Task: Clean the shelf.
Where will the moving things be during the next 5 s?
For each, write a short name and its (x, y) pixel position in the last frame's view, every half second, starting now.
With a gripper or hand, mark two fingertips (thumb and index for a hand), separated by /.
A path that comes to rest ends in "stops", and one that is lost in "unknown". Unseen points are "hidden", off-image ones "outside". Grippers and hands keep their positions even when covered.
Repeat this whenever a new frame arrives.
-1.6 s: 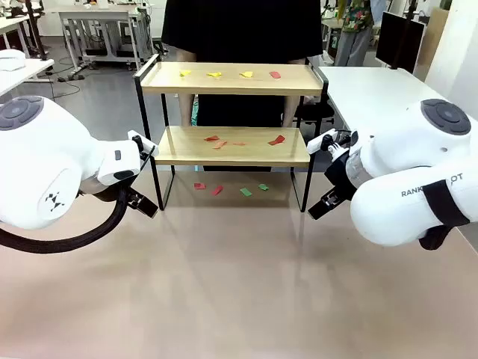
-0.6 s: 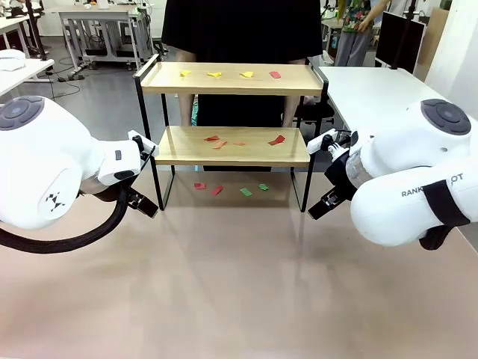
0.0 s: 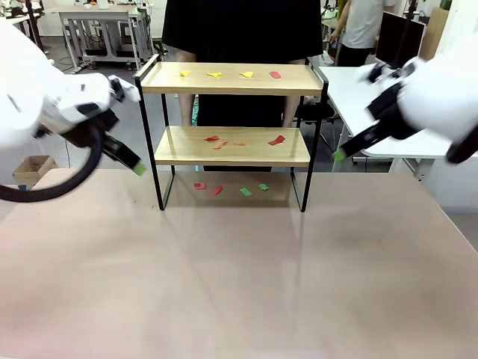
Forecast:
turquoise microfiber duster: (197, 112) (197, 112) (197, 112) (197, 112) (197, 112) (197, 112) (197, 112) (195, 111) (180, 101) (142, 78) (134, 78)
hand on the left: (191, 138)/(187, 147) (191, 138)/(187, 147) (191, 138)/(187, 147) (190, 138)/(187, 147) (190, 138)/(186, 147) (190, 138)/(186, 147) (190, 138)/(186, 147) (188, 135)/(184, 145) (171, 118)/(166, 127) (128, 80)/(122, 87) (123, 81)/(114, 91)
robot's left gripper: (142, 173)/(120, 159) (87, 149)/(85, 133) (73, 157)/(79, 137) (69, 150)/(76, 132) (50, 136)/(62, 122) (41, 130)/(57, 116) stops
robot's right gripper: (361, 146)/(337, 157) (409, 128)/(400, 140) (410, 144)/(409, 159) (417, 136)/(416, 151) (438, 126)/(441, 138) (448, 120)/(452, 130) stops

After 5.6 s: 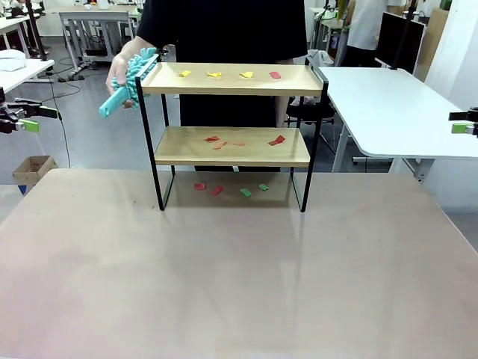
turquoise microfiber duster: (132, 79) (135, 76) (136, 73) (136, 73) (135, 73) (133, 72) (133, 72) (134, 73) (135, 73) (138, 75) (141, 84)
hand on the left: (121, 83)/(112, 93) (124, 79)/(114, 90) (124, 76)/(114, 85) (124, 76)/(114, 85) (123, 76)/(113, 85) (120, 75)/(111, 84) (119, 75)/(111, 83) (120, 75)/(112, 84) (122, 76)/(114, 85) (119, 70)/(115, 83) (145, 88)/(144, 104)
robot's left gripper: (41, 130)/(59, 117) (36, 106)/(49, 95) (29, 55)/(29, 44) (76, 68)/(56, 58) (89, 71)/(64, 63) (99, 64)/(68, 50) (112, 89)/(82, 74) (119, 101)/(92, 90) (117, 102)/(97, 95) (111, 104)/(106, 103) (110, 108)/(105, 107)

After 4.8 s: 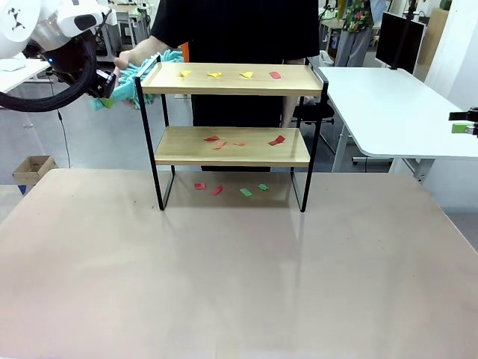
turquoise microfiber duster: (141, 79) (140, 91) (140, 92) (93, 97) (46, 145) (62, 210) (69, 228) (72, 233) (72, 233) (72, 233) (79, 219)
hand on the left: (115, 61)/(117, 81) (190, 129)/(185, 140) (193, 135)/(190, 144) (194, 136)/(190, 146) (194, 136)/(190, 146) (194, 136)/(190, 146) (195, 135)/(192, 145) (206, 106)/(200, 117) (229, 36)/(218, 47) (224, 49)/(216, 59) (222, 54)/(216, 64)
robot's left gripper: (111, 105)/(106, 104) (110, 110)/(105, 109) (109, 110)/(104, 108) (41, 112)/(35, 110) outside outside outside outside stops

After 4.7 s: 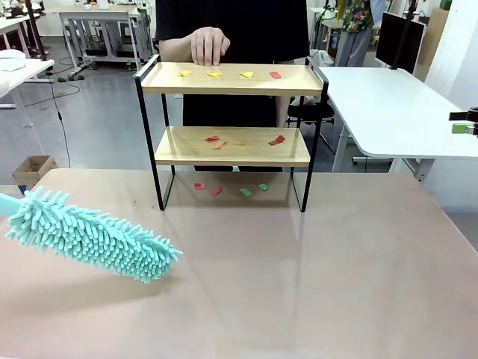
turquoise microfiber duster: (72, 233) (84, 210) (96, 187) (147, 107) (217, 11) (251, 9) (262, 6) (285, 11) (295, 26) (307, 51) (303, 65)
hand on the left: (223, 55)/(216, 64) (222, 54)/(216, 64) (221, 54)/(215, 64) (213, 85)/(207, 95) (200, 129)/(194, 138) (192, 136)/(188, 146) stops
robot's left gripper: outside outside outside outside outside (188, 1)/(181, 2) outside (277, 16)/(268, 18) (308, 40)/(299, 42) (324, 70)/(316, 71) (319, 86)/(311, 87)

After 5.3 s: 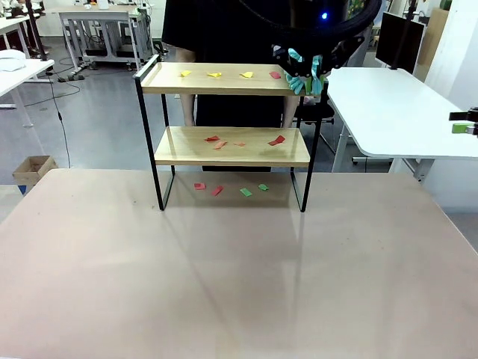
turquoise microfiber duster: (304, 70) (290, 67) (235, 64) (167, 65) (124, 58) (126, 63) (169, 37) (176, 49) (153, 155) (95, 238) (87, 254)
yellow paper scrap: (184, 73) (184, 73) (178, 72) (150, 97) (143, 195) (147, 184) (147, 184) (147, 184) hidden (147, 184) (147, 184)
yellow paper scrap: (214, 74) (214, 74) (203, 74) (154, 93) (152, 175) (166, 232) stops
yellow paper scrap: (246, 74) (246, 74) (214, 74) (153, 98) (130, 196) (125, 198) stops
red paper scrap: (275, 75) (270, 75) (235, 75) hidden (161, 171) (153, 237) stops
robot's left gripper: (319, 89)/(312, 90) (306, 86)/(299, 87) (245, 78)/(238, 79) (166, 86)/(158, 87) (125, 67)/(116, 67) (130, 76)/(121, 76) (141, 45)/(132, 45) (88, 53)/(84, 54) (36, 144)/(35, 142) outside outside

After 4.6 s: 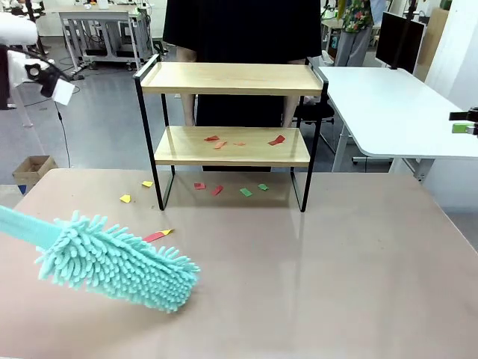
turquoise microfiber duster: (84, 255) (88, 254) (92, 252) (95, 251) (95, 251) (95, 251) (95, 251) (112, 239) (193, 180) (263, 136) (264, 139)
hand on the right: (280, 138)/(283, 147) (270, 132)/(274, 141) (261, 127)/(264, 134) (243, 112)/(245, 120) (236, 122)/(240, 132) (238, 123)/(240, 132) (239, 123)/(240, 132) (240, 122)/(240, 130) (247, 120)/(248, 127) (278, 131)/(281, 141) (279, 137)/(282, 147)
robot's left gripper: outside outside outside outside outside outside outside outside (96, 155)/(94, 155) (222, 133)/(213, 134) (225, 145)/(217, 146)

